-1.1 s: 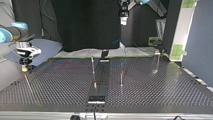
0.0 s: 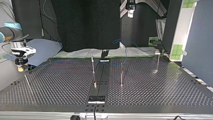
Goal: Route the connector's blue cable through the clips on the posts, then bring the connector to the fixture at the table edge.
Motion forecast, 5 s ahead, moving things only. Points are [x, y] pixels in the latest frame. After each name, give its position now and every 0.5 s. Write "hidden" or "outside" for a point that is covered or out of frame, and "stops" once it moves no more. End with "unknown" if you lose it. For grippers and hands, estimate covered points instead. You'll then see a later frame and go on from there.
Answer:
black connector: [24, 68] [25, 69] [26, 70] [28, 69] [29, 69] stops
robot's right gripper: [23, 68] [26, 70] [25, 70] [27, 70] [27, 71] [28, 71] stops

